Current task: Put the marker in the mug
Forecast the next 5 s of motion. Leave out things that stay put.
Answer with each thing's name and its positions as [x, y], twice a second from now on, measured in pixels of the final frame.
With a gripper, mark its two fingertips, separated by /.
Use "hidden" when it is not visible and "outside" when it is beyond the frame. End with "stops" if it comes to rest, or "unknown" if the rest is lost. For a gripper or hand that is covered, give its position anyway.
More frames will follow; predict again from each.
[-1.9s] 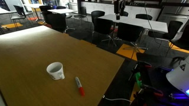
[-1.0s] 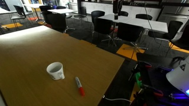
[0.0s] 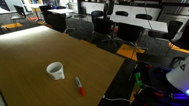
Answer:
gripper: [104, 20]/[107, 22] [98, 24]/[105, 25] [97, 32]/[108, 32] [97, 33]/[108, 33] [95, 35]/[108, 36] [89, 42]/[103, 44] [86, 52]/[102, 54] [82, 58]/[97, 61] [81, 67]/[97, 69] [82, 75]/[98, 74] [80, 79]/[95, 79]

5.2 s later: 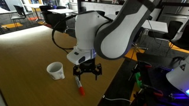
grey marker with red cap: [80, 86] [80, 86] [80, 86] [80, 86] [80, 86] [79, 86] [78, 82] [80, 72] [78, 68] [76, 65] [73, 63]
gripper: [80, 79]/[95, 79] [80, 78]/[94, 77] [77, 80]/[91, 79] [72, 82]/[86, 80] [72, 84]/[84, 83] [76, 84]/[80, 84] [76, 81]/[80, 81] [79, 70]/[82, 70] [78, 66]/[81, 67] [75, 64]/[78, 65] [73, 64]/[77, 65]

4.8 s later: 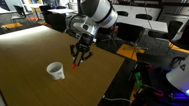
grey marker with red cap: [76, 65] [70, 60] [67, 62] [61, 64] [55, 66] [56, 64] [56, 63] [54, 64] [52, 63] [52, 64] [52, 68]
gripper: [74, 64]/[78, 66] [68, 61]/[72, 62] [66, 63]/[70, 65] [62, 65]/[66, 67] [56, 66]/[59, 68] [52, 63]/[55, 64] [56, 64]/[60, 66] [55, 66]/[58, 67] [52, 63]/[55, 65] [52, 65]/[55, 66] [51, 64]/[58, 68]

